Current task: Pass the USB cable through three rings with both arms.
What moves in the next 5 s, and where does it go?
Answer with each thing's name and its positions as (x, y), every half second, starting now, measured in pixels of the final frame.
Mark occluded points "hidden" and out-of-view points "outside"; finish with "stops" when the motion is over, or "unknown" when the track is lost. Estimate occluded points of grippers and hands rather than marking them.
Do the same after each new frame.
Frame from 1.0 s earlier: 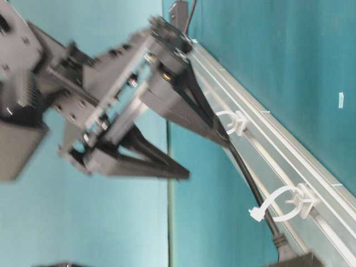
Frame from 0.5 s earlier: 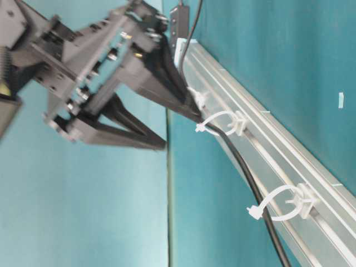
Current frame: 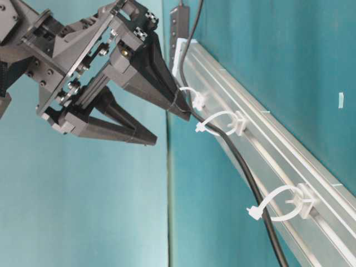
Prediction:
black USB cable: (224, 137) (231, 137) (236, 137) stops

